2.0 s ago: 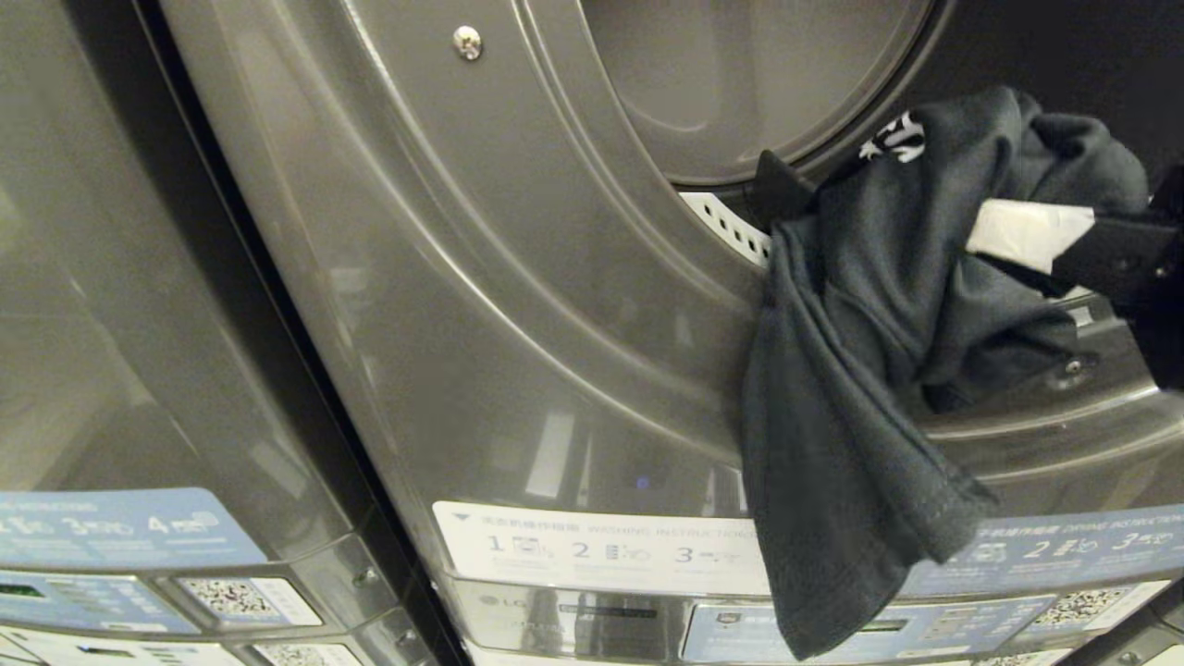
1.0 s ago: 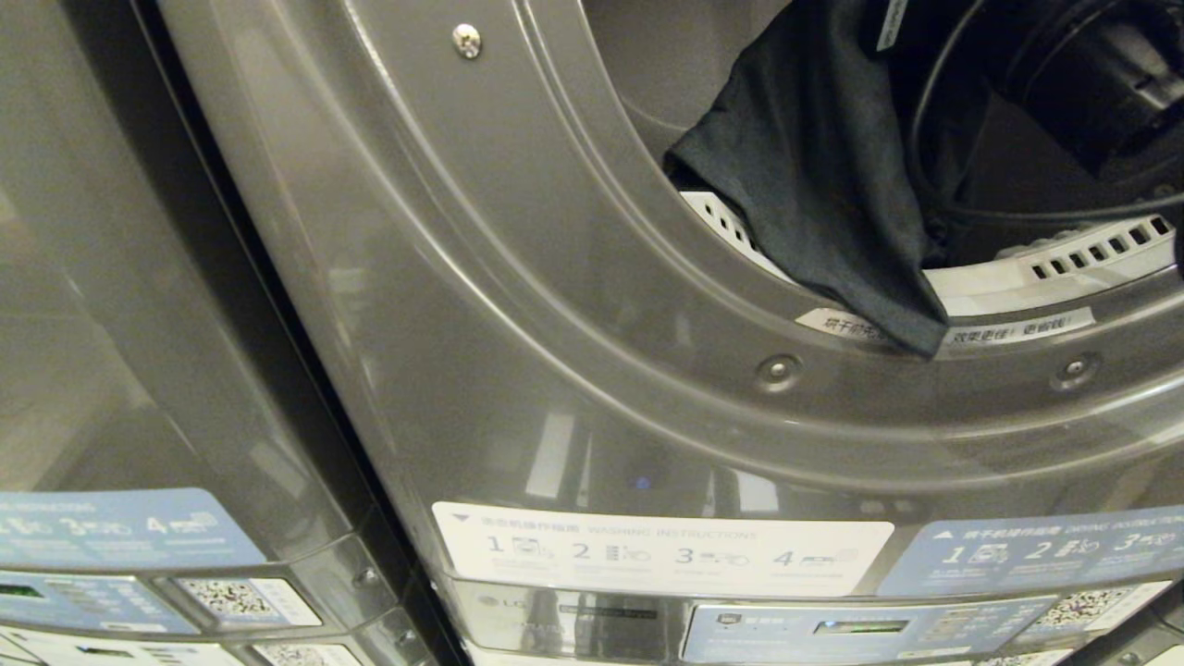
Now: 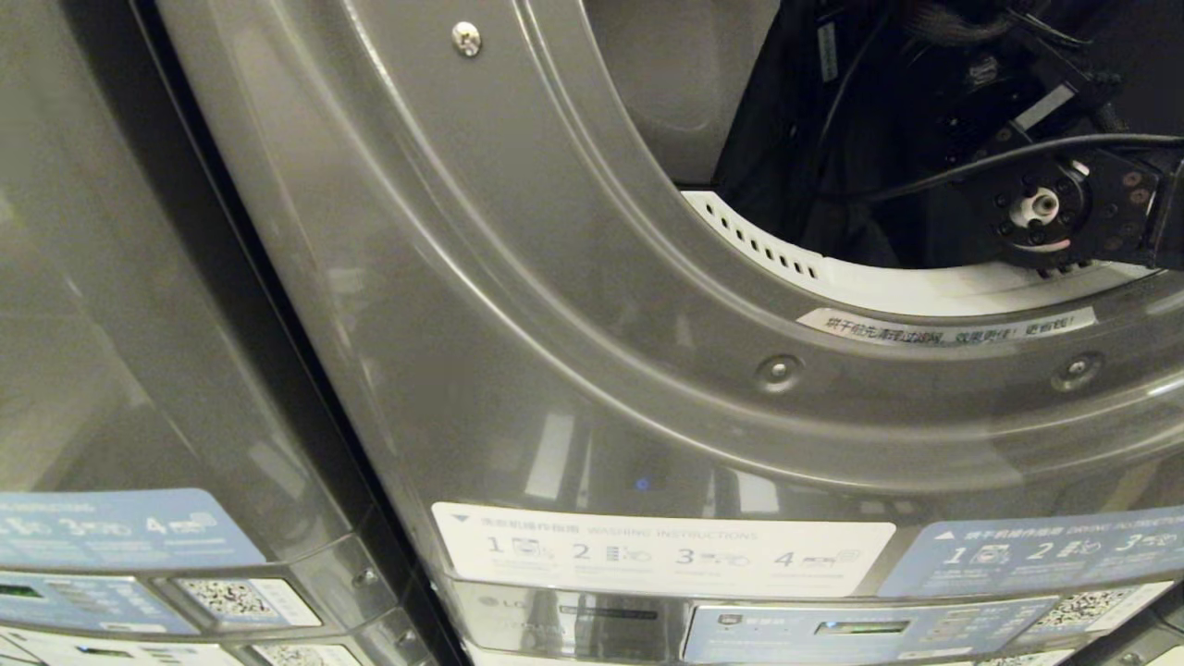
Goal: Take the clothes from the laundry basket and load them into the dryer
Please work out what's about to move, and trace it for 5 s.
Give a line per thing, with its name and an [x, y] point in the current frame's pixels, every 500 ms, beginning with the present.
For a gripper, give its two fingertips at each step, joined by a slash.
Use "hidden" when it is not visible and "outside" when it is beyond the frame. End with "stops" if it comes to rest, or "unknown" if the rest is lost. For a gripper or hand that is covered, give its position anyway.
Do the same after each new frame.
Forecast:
dark grey T-shirt: [836, 139] [854, 182] [854, 199] stops
robot's right gripper: outside [806, 82]/[899, 63] [811, 126]/[919, 115] [818, 122]/[938, 65] [883, 113]/[1017, 51] [949, 157]/[1047, 93] [1088, 392]/[1088, 385] [1094, 559]/[1097, 553] outside outside outside

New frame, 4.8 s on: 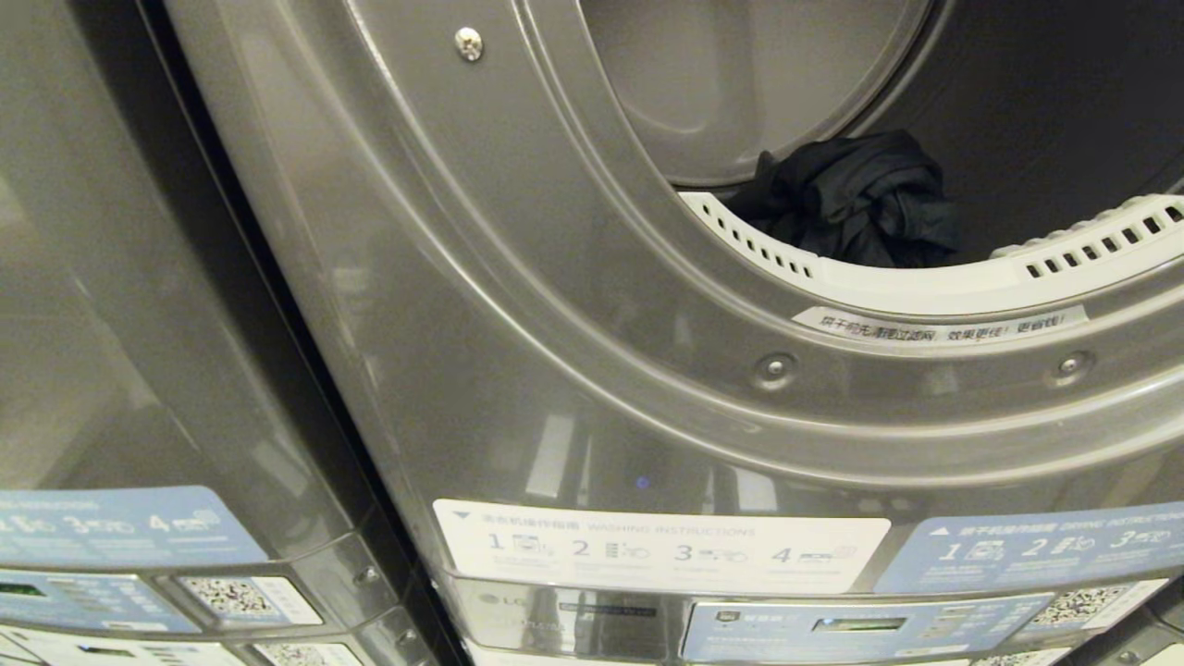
dark grey T-shirt: [853, 204] [844, 197] [836, 190] [810, 165] [784, 142] [782, 138] [728, 137] [656, 137] [597, 136] [546, 135] [495, 134]
round glass dryer door: hidden hidden hidden hidden [1167, 126] [1170, 123] [1134, 139] [1080, 162] [1033, 177] [989, 187] [946, 197]

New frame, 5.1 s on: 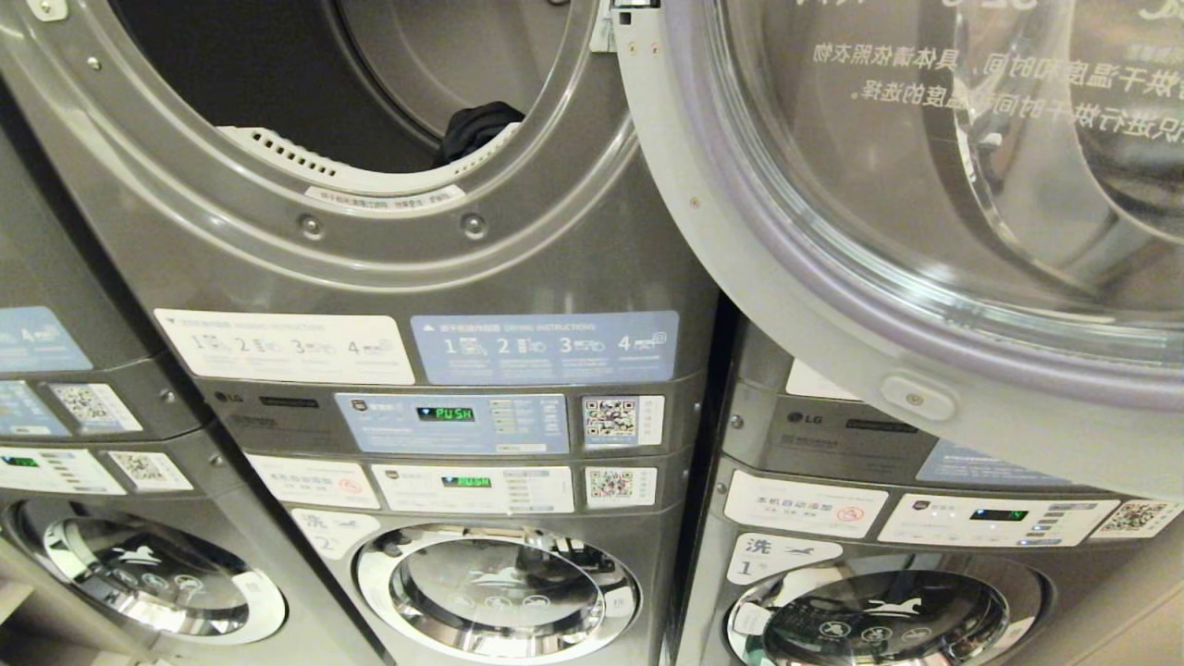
dark grey T-shirt: [481, 133] [486, 151] [501, 200] [503, 210] stops
round glass dryer door: [934, 200] [928, 200] [918, 200] [916, 200] [916, 200] [916, 200] [916, 200] [917, 202] [921, 213] [924, 230] [928, 258]

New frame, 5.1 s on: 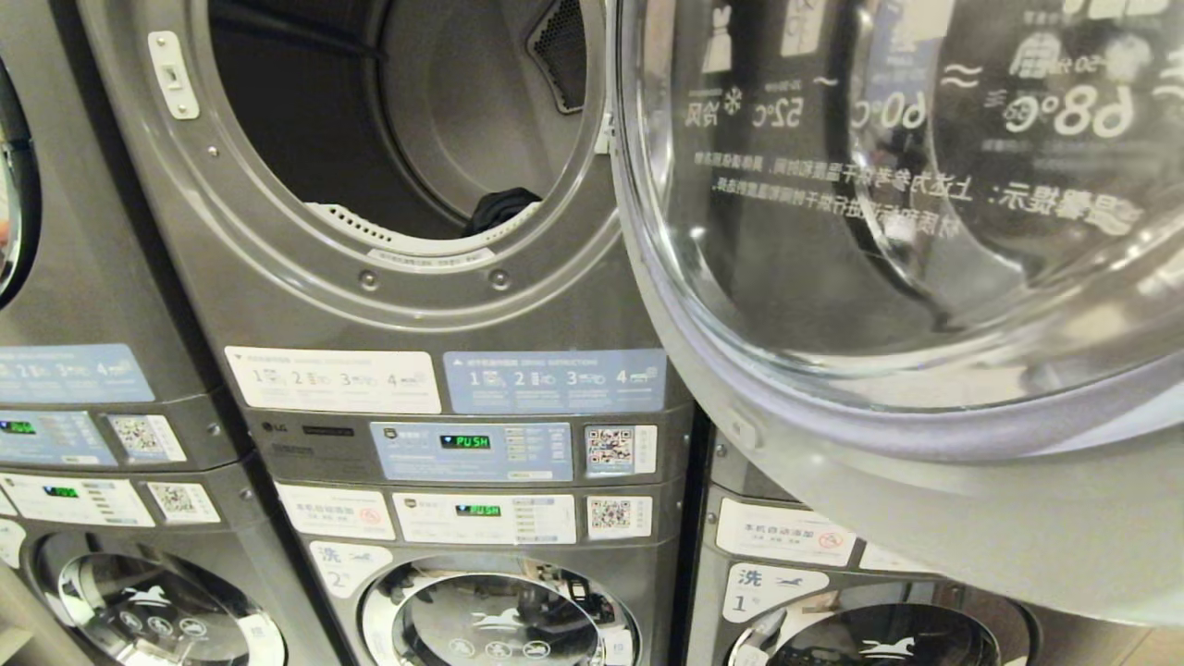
dark grey T-shirt: [503, 211] [503, 211] [503, 211] [503, 211] [505, 219] [509, 237] [511, 245] [513, 254] stops
round glass dryer door: [929, 266] [926, 297] [925, 302] [925, 302] [920, 295] [907, 278] [891, 264] [875, 249] [869, 243] [877, 250] [877, 250]
robot's right gripper: outside outside outside outside outside outside outside [1169, 366]/[1152, 358] outside outside outside

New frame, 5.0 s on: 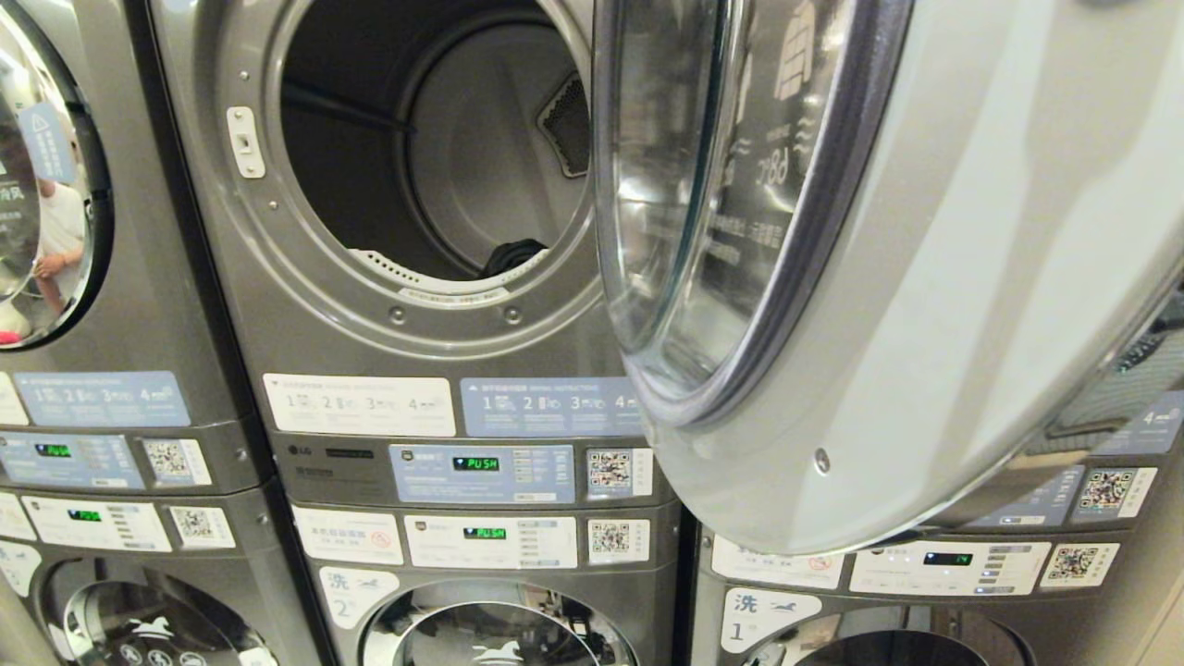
round glass dryer door: [877, 250] [873, 250] [870, 250] [703, 237] [511, 223] [318, 208] [320, 197] stops
robot's right gripper: outside outside [939, 395]/[936, 390] [762, 285]/[762, 283] [433, 288]/[438, 285] [260, 240]/[267, 239] [537, 230]/[540, 229] [789, 358]/[791, 357] [1052, 548]/[1055, 546] outside outside

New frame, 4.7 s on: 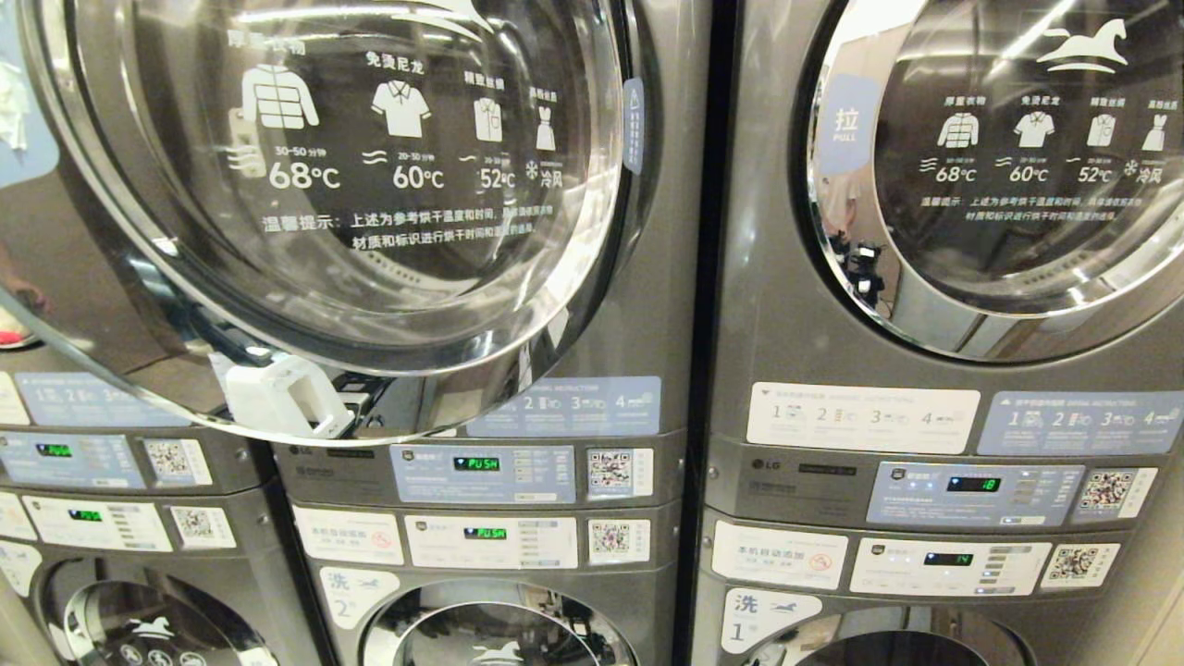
round glass dryer door: [327, 194] [327, 194] [327, 194] [327, 195] [327, 196] [307, 239] [294, 277] [292, 296] stops

